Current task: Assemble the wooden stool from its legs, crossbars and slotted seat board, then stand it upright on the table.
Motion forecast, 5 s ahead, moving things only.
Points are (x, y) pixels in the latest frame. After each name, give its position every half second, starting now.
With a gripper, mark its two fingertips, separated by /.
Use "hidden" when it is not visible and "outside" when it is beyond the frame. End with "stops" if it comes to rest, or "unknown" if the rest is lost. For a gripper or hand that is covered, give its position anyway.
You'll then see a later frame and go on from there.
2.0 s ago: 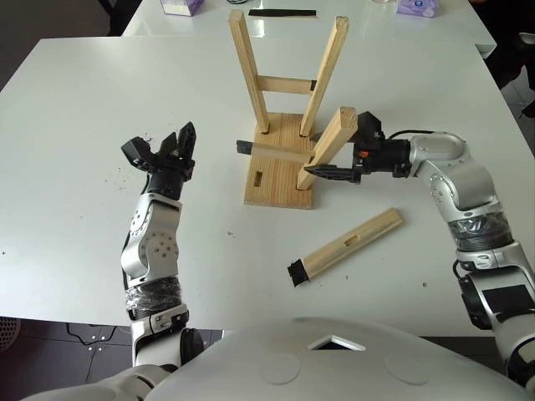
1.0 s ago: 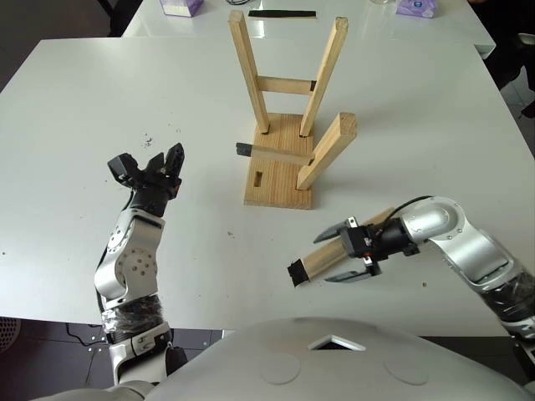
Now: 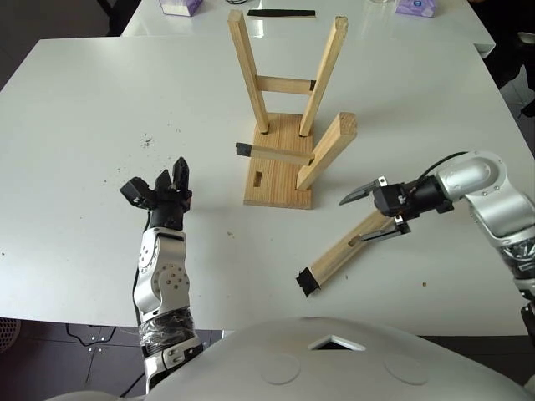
wooden leg with black-taped end: (349, 248) (345, 222) (342, 195) (346, 190) (352, 191) (359, 192) (361, 193) stops
left gripper: (182, 157)/(166, 169) (185, 157)/(170, 169) (188, 157)/(173, 169) (188, 159)/(174, 171) (188, 162)/(173, 174) (187, 165)/(173, 177) (203, 161)/(188, 171) (219, 157)/(202, 165) (227, 157)/(210, 165) (232, 163)/(216, 170) (225, 158)/(207, 166)
right gripper: (359, 240)/(339, 205) (354, 216)/(340, 181) (350, 193)/(342, 158) (348, 202)/(339, 168) (346, 219)/(335, 187) (345, 236)/(331, 206) (346, 225)/(334, 194) (347, 213)/(337, 182) (348, 188)/(351, 156) (363, 201)/(384, 181) (360, 221)/(384, 208)

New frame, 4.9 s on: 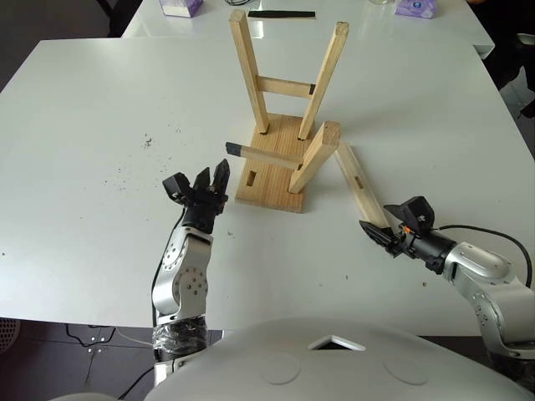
wooden leg with black-taped end: (365, 193) (359, 193) (365, 184) (395, 101) (392, 12) (337, 26) (293, 54) (269, 68) (262, 69) (253, 56) (134, 26)
left gripper: (226, 159)/(208, 167) (221, 155)/(203, 162) (209, 150)/(191, 159) (125, 75)/(117, 86) (169, 0)/(150, 0) (230, 0)/(208, 0) (262, 0)/(252, 6) (272, 8)/(260, 15) (278, 23)/(261, 28) (256, 3)/(238, 10) (121, 0)/(102, 0)
right gripper: (359, 221)/(384, 206) (362, 223)/(384, 212) (366, 211)/(387, 207) (386, 132)/(396, 134) (384, 34)/(396, 40) (370, 86)/(385, 70) (358, 129)/(372, 102) (348, 148)/(360, 120) (339, 150)/(351, 124) (341, 133)/(349, 107) (355, 89)/(357, 68)

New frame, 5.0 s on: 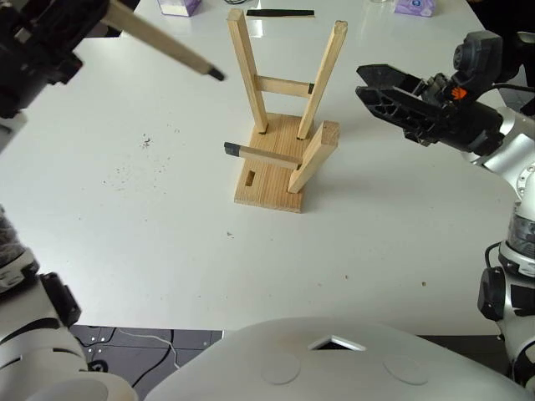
wooden leg with black-taped end: (134, 26) (180, 102) (221, 157) (241, 158) (249, 169) (244, 162) (240, 157) (240, 154) (242, 151) stops
wooden stool assembly: (283, 133) (300, 143) (313, 151) (315, 152) (317, 149) (304, 142) (294, 138) (286, 133) stops
left gripper: (121, 0)/(102, 0) (185, 87)/(170, 81) (241, 153)/(231, 139) (265, 163)/(258, 141) (273, 177)/(267, 153) (267, 173)/(264, 148) (264, 168)/(260, 145) (264, 163)/(258, 141) (265, 160)/(258, 138) (268, 162)/(261, 140) (268, 163)/(262, 142)
right gripper: (355, 89)/(357, 68) (345, 99)/(352, 81) (347, 101)/(359, 85) (386, 78)/(398, 66) (386, 75)/(399, 63) (373, 87)/(386, 77) (384, 27)/(396, 24) (322, 63)/(330, 61) (266, 135)/(269, 131) (269, 143)/(272, 139) (294, 57)/(298, 56)

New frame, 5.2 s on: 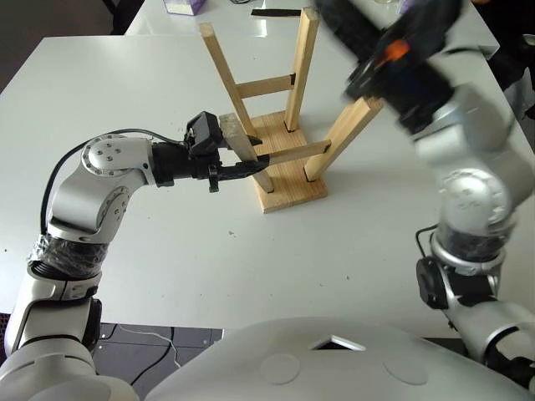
left gripper: (268, 164)/(262, 142) (262, 170)/(259, 147) (266, 170)/(262, 146) (232, 167)/(215, 138) (197, 155)/(186, 155) (204, 156)/(195, 156) (211, 157)/(204, 158) (217, 158)/(213, 159) (194, 0)/(184, 0) (179, 28)/(171, 28) (164, 56)/(158, 57)
right gripper: (309, 0)/(314, 0) (337, 114)/(340, 110) (335, 99)/(339, 95) (374, 90)/(378, 87) (373, 138)/(376, 135) (375, 133)/(379, 130) (378, 127)/(382, 125) (380, 122)/(385, 120) (334, 0)/(340, 0) (334, 28)/(339, 27) (333, 57)/(337, 55)

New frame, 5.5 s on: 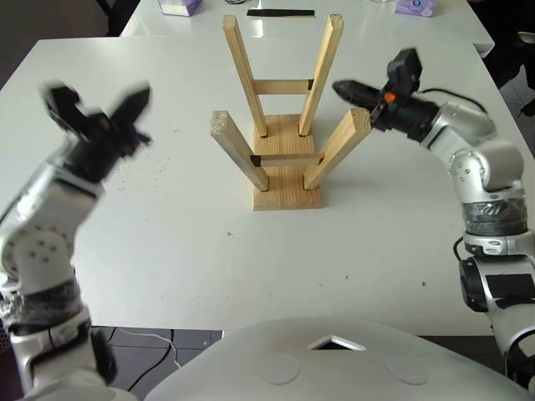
wooden leg with black-taped end: (239, 150) (221, 143) (211, 126) (209, 123) (209, 123) (214, 121) (232, 125) (244, 136) (255, 143) (260, 173) (262, 175)
wooden stool assembly: (286, 132) (282, 144) (276, 156) (275, 159) (275, 159) (278, 160) (290, 174) (297, 185) (301, 172) stops
left gripper: (150, 84)/(145, 85) (240, 164)/(237, 162) (232, 181)/(230, 179) (195, 217)/(193, 216) (217, 222)/(214, 221) (231, 224)/(229, 223) (229, 227)/(227, 224) (227, 238)/(225, 234) (222, 229)/(220, 226) (224, 209)/(222, 206) (226, 212)/(223, 206)
right gripper: (332, 85)/(335, 82) (312, 162)/(313, 158) (284, 212)/(286, 209) (346, 172)/(348, 170) (341, 175)/(344, 172) (341, 182)/(343, 179) (351, 214)/(352, 211) (363, 235)/(364, 231) (377, 226)/(379, 221) (384, 206)/(387, 201) (381, 210)/(385, 203)

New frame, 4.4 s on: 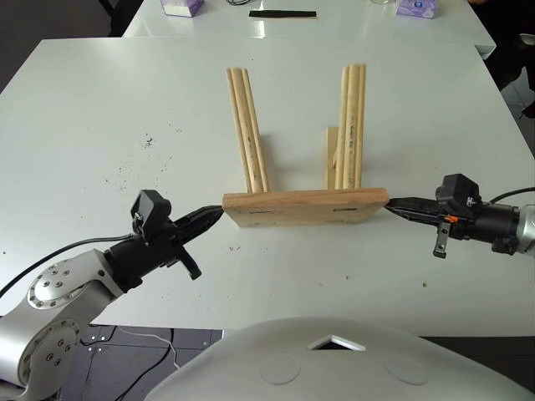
wooden leg with black-taped end: (260, 173) (262, 175) (261, 175) (260, 175) (257, 173) (253, 170) (254, 158) (250, 141) (228, 112) (227, 106) (230, 122)
wooden stool assembly: (303, 171) (304, 173) (304, 173) (304, 174) (299, 172) (294, 169) (302, 146) (303, 117) (285, 69) (282, 60) (281, 78)
left gripper: (224, 209)/(222, 206) (225, 209)/(222, 206) (229, 223)/(223, 208) (232, 237)/(224, 211) (239, 233)/(230, 212) (247, 225)/(237, 213) (248, 211)/(236, 198) (237, 173)/(228, 167) (190, 55)/(198, 84) (176, 25)/(190, 63) (185, 48)/(197, 80)
right gripper: (384, 206)/(387, 200) (384, 208)/(387, 203) (373, 218)/(378, 205) (362, 229)/(370, 206) (351, 226)/(359, 207) (340, 221)/(349, 209) (368, 194)/(378, 180) (384, 161)/(393, 152) (365, 90)/(360, 117) (386, 13)/(372, 56) (387, 47)/(375, 79)

